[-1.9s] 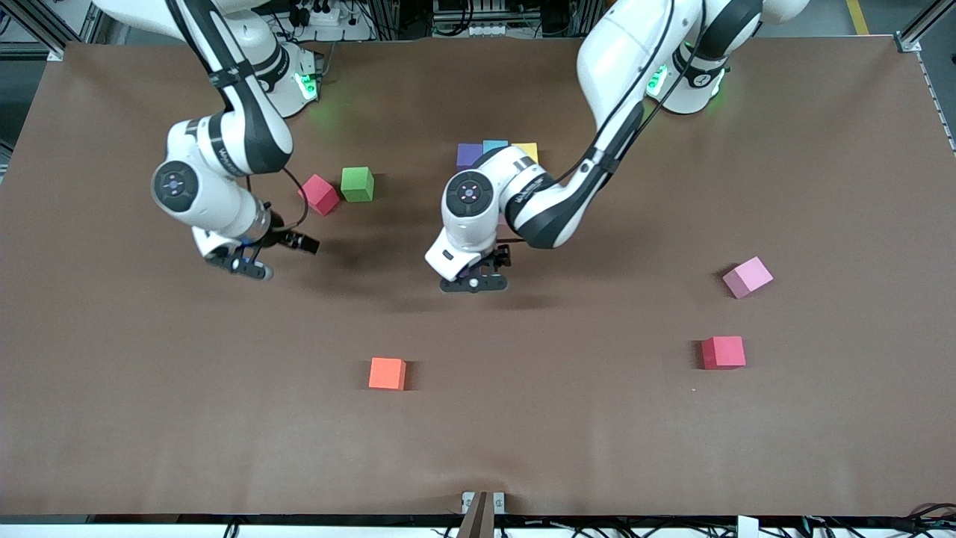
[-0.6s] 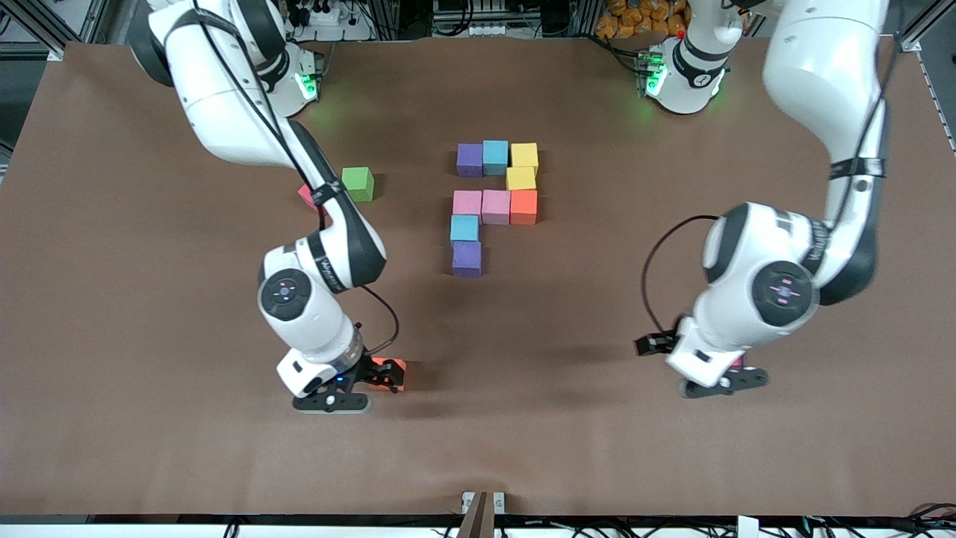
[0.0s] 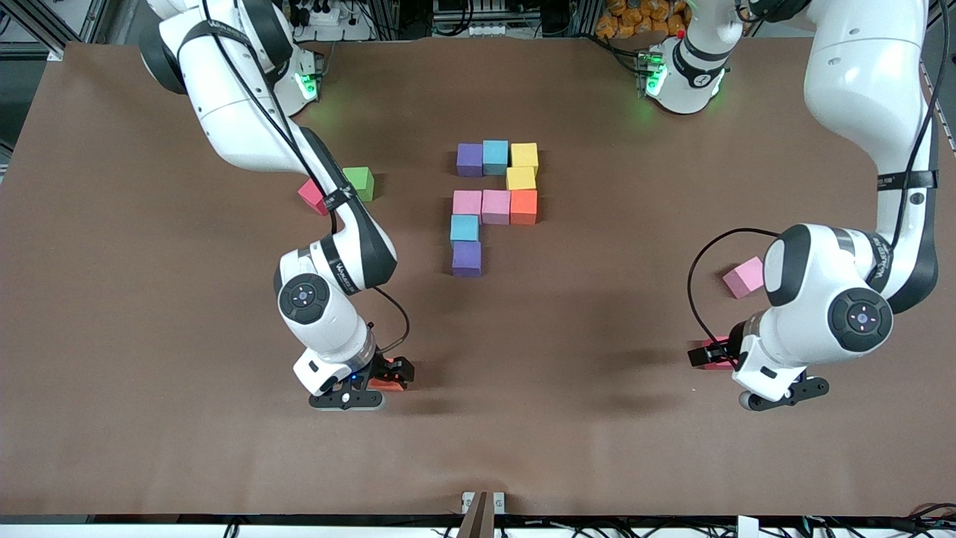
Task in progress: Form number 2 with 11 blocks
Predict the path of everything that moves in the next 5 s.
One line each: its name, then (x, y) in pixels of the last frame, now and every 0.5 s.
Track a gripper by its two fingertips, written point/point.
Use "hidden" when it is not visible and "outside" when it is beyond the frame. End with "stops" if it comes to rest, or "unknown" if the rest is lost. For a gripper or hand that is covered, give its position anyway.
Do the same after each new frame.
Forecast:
orange block: (387, 374) (387, 374) (387, 374) (387, 374) (388, 375) (389, 362) (372, 324) (327, 283) (332, 255) (391, 243) (457, 239)
red block: (723, 353) (723, 353) (723, 353) (723, 353) (713, 352) (666, 342) (598, 317) (580, 306) (615, 311) (651, 319) (671, 325)
robot's left gripper: (696, 359)/(741, 347) (704, 358)/(747, 351) (710, 359)/(753, 355) (706, 355)/(748, 353) (709, 354)/(736, 355) (659, 346)/(686, 346) (580, 320)/(603, 310) (570, 312)/(589, 297) (602, 319)/(617, 299) (640, 332)/(652, 310) (667, 341)/(678, 317)
robot's right gripper: (360, 386)/(403, 385) (365, 381)/(407, 380) (362, 379)/(404, 378) (365, 378)/(402, 378) (371, 382)/(396, 382) (377, 380)/(403, 376) (370, 328)/(396, 318) (309, 287)/(337, 277) (306, 263)/(333, 248) (379, 246)/(399, 226) (472, 255)/(484, 233)

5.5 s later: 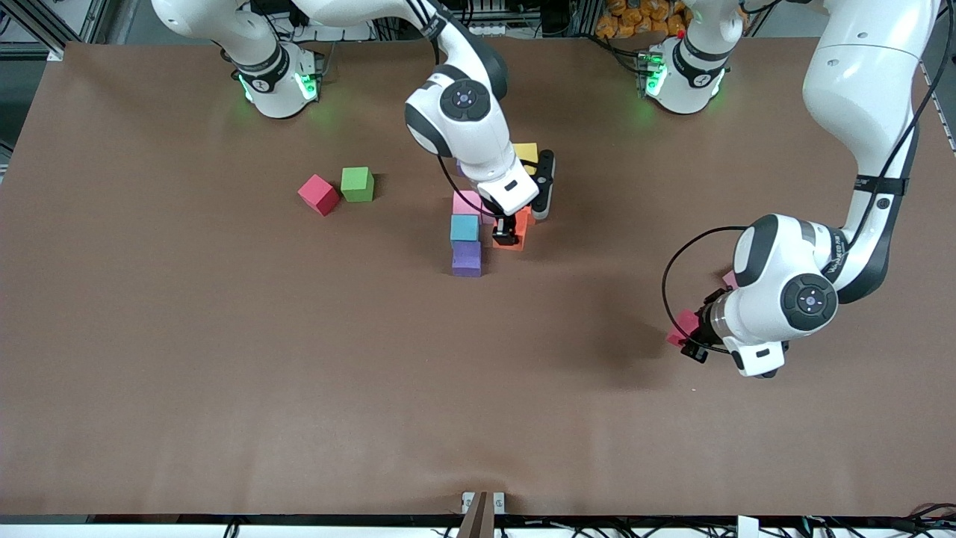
orange block: (509, 233) (502, 235) (501, 241) (502, 248) (500, 253) (498, 257) stops
robot's right gripper: (513, 242)/(517, 219) (506, 242)/(504, 220) (506, 250)/(504, 228) (507, 255)/(505, 233) (506, 260)/(504, 239) (502, 266)/(500, 244) stops

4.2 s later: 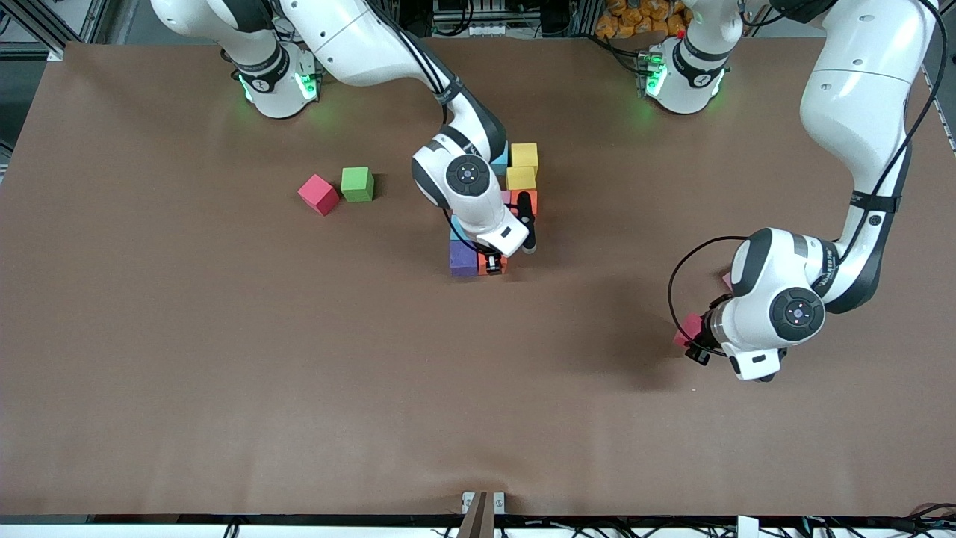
red block: (692, 332) (691, 333) (690, 333) (687, 335) (673, 331) (644, 321) (614, 306) (579, 292) (539, 274) (529, 268) (527, 265)
robot's left gripper: (690, 346)/(701, 323) (691, 348)/(701, 325) (687, 348)/(698, 325) (684, 347)/(695, 325) (669, 346)/(679, 322) (640, 338)/(647, 313) (610, 318)/(614, 293) (576, 304)/(576, 280) (535, 284)/(534, 260) (528, 279)/(527, 256) (523, 276)/(523, 253)
robot's right gripper: (497, 268)/(495, 246) (497, 268)/(495, 247) (497, 272)/(494, 239) (497, 273)/(493, 238) (496, 272)/(493, 236) (492, 266)/(488, 230) (462, 261)/(466, 222) (400, 273)/(433, 242) (316, 269)/(363, 257) (225, 254)/(277, 252) (164, 224)/(218, 227)

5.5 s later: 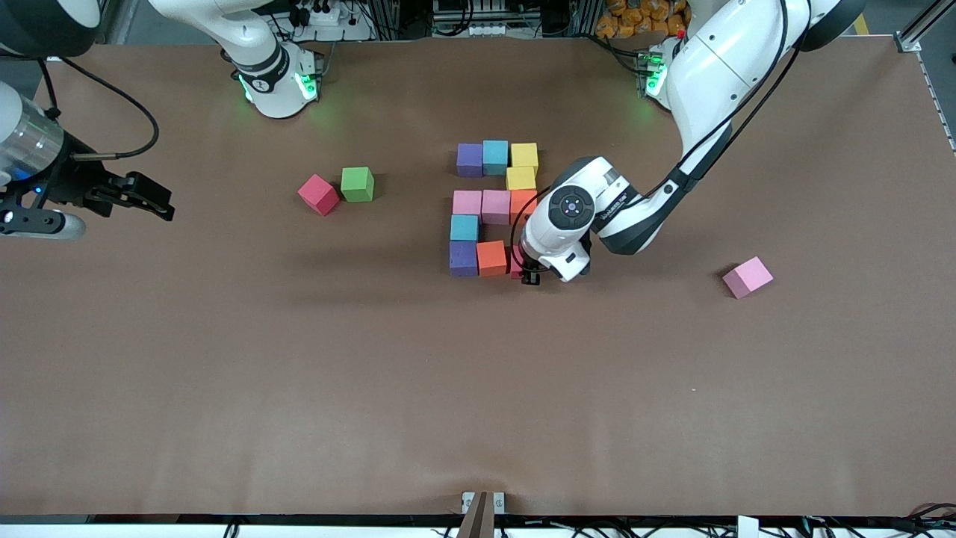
robot's left gripper: (523, 274)/(523, 251) (520, 272)/(520, 249) (517, 269)/(517, 246) (518, 269)/(518, 246) (514, 274)/(517, 237) (515, 282)/(518, 245) (531, 285)/(541, 247) (582, 297)/(606, 261) (633, 309)/(670, 277) (704, 304)/(752, 283) (771, 256)/(831, 244)
robot's right gripper: (114, 212)/(171, 216) (77, 210)/(135, 216) (45, 206)/(103, 215) (45, 207)/(103, 215) (46, 207)/(104, 215) stops

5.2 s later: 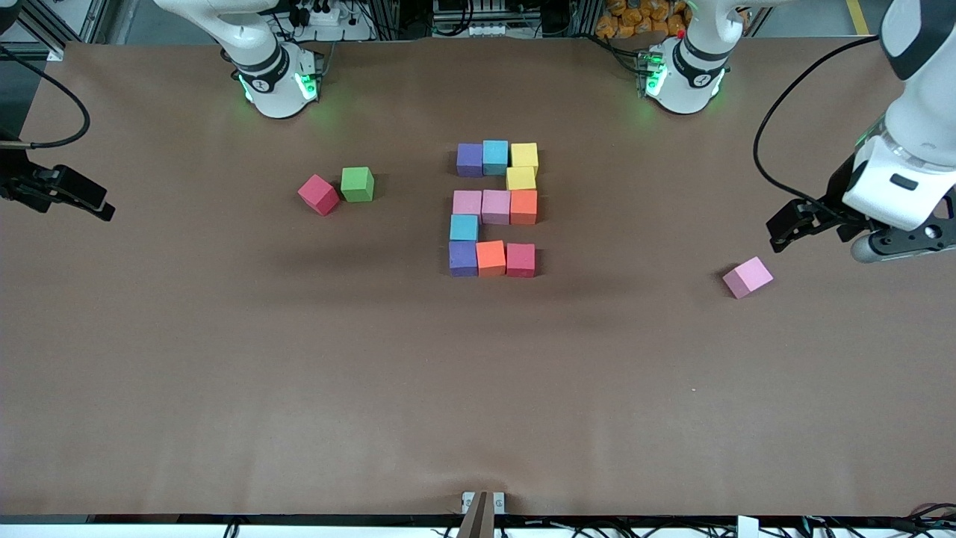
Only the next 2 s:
robot's left gripper: (776, 248)/(837, 238) (787, 231)/(850, 222) (785, 229)/(848, 220) (791, 228)/(854, 218) (797, 225)/(861, 215)

